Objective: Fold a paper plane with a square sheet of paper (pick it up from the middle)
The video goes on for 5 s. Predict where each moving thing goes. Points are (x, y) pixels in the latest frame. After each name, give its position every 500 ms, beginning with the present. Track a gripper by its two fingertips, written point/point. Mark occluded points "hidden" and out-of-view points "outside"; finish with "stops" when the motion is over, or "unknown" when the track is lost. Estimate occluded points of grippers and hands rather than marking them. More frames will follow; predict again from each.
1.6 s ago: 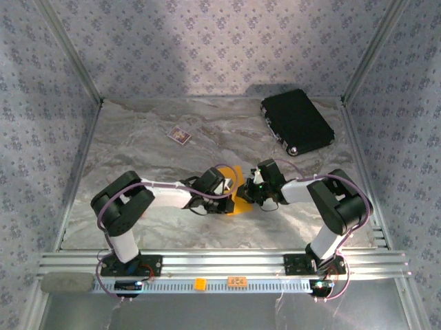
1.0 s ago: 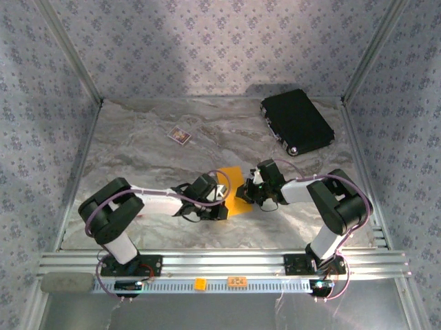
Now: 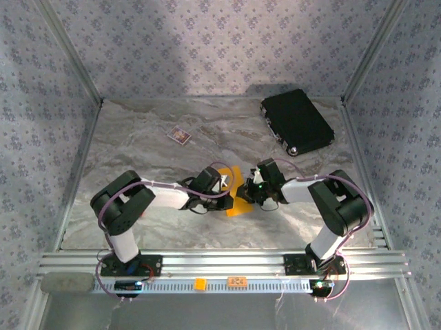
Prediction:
robot's left gripper: (233, 206)/(233, 206) (232, 207)/(232, 207) (232, 207)/(232, 207) (230, 209)/(230, 209) (234, 204)/(234, 204) (237, 206)/(237, 206) (229, 215)/(229, 215) (228, 209)/(229, 210) stops
robot's right gripper: (236, 195)/(236, 196) (237, 193)/(237, 193) (245, 181)/(245, 182) (239, 194)/(239, 194) (239, 194)/(239, 194) (239, 194)/(239, 194) (239, 194)/(239, 194) (239, 194)/(239, 194) (239, 194)/(239, 194) (235, 199)/(235, 200) (243, 193)/(244, 193)

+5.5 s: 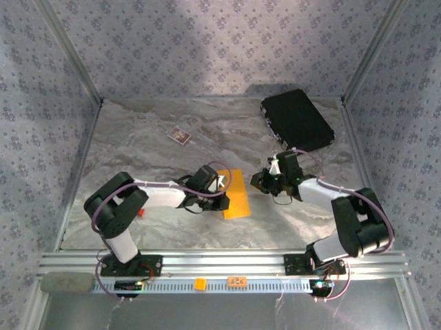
robot's left gripper: (228, 206)/(229, 206) (231, 192)/(232, 192) (229, 198)/(230, 198) (229, 198)/(230, 198) (231, 198)/(231, 198) stops
robot's right gripper: (250, 183)/(251, 184) (246, 198)/(251, 201) (243, 203)/(249, 207) (243, 205)/(250, 209) (242, 205)/(249, 209) (242, 205)/(249, 209) (242, 205)/(249, 209) (243, 207)/(250, 212) (243, 207)/(251, 212) (239, 202)/(248, 207) (238, 189)/(245, 195)

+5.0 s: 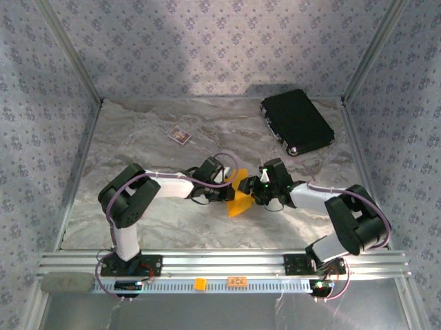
orange sheet of paper: (238, 191) (238, 192) (238, 192) (243, 189) (248, 190) (254, 187) (258, 180) (255, 182) (243, 190) stops
robot's left gripper: (234, 198)/(234, 198) (234, 198)/(234, 198) (228, 196)/(232, 196) (214, 188)/(219, 188) (211, 188)/(218, 187) (204, 188)/(212, 187) (176, 186)/(184, 183) (153, 189)/(164, 184) (160, 192)/(170, 187) (183, 194)/(191, 191) (196, 193)/(205, 190)
robot's right gripper: (238, 189)/(245, 195) (240, 187)/(244, 191) (243, 190)/(243, 190) (247, 182)/(247, 182) (252, 187)/(253, 188) (256, 183)/(257, 183) (263, 172)/(264, 172) (247, 181)/(249, 181) (225, 183)/(236, 182) (250, 189)/(252, 190) (250, 186)/(251, 187)

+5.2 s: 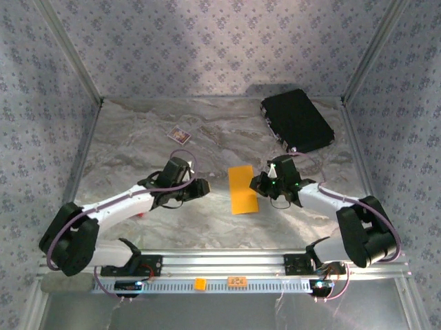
orange sheet of paper: (243, 190) (243, 190) (243, 191) (243, 191) (243, 191) (243, 191) (243, 191) (243, 190) (237, 191) (231, 189) (229, 189)
robot's left gripper: (200, 192)/(208, 189) (209, 192)/(218, 189) (215, 193)/(223, 190) (223, 197)/(229, 194) (228, 197)/(233, 195) (231, 197)/(234, 195) (231, 196)/(234, 195) (233, 194)/(233, 193) (228, 195)/(228, 195) (220, 192)/(220, 192) (220, 192)/(220, 192)
robot's right gripper: (250, 185)/(251, 186) (247, 186)/(248, 187) (253, 194)/(253, 195) (252, 194)/(253, 195) (252, 194)/(253, 195) (252, 194)/(253, 195) (252, 194)/(253, 195) (252, 194)/(253, 195) (241, 192)/(250, 196) (224, 211)/(235, 200) (221, 218)/(229, 205)

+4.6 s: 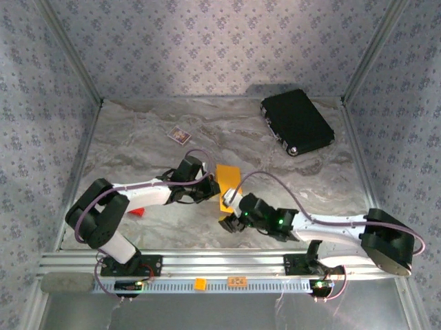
orange sheet of paper: (229, 189) (229, 189) (229, 189) (229, 189) (228, 188) (227, 186) (226, 190) (225, 194) stops
robot's left gripper: (220, 192)/(220, 192) (220, 192)/(220, 192) (220, 192)/(220, 192) (220, 192)/(220, 192) (213, 195)/(220, 191) (198, 190)/(207, 184) (207, 175)/(212, 173) (226, 180)/(228, 179) (226, 185)/(228, 184) stops
robot's right gripper: (221, 217)/(231, 204) (221, 215)/(229, 203) (223, 209)/(227, 203) (224, 207)/(226, 205) (227, 206)/(227, 206) (223, 201)/(224, 201) (217, 208)/(217, 208) (220, 210)/(220, 210) (226, 206)/(226, 206) (231, 203)/(232, 203) (232, 203)/(232, 203)

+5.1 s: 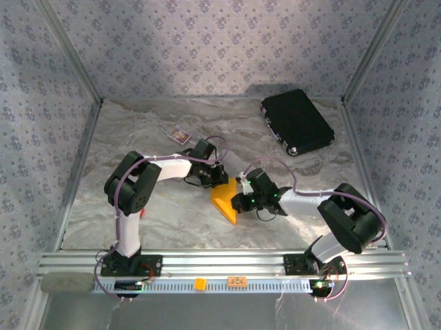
robot's left gripper: (226, 185)/(228, 184) (226, 185)/(228, 184) (227, 184)/(228, 184) (227, 184)/(228, 184) (227, 184)/(228, 184) (223, 178)/(227, 177) (219, 196)/(219, 196) (223, 199)/(223, 199) (221, 202)/(221, 202) stops

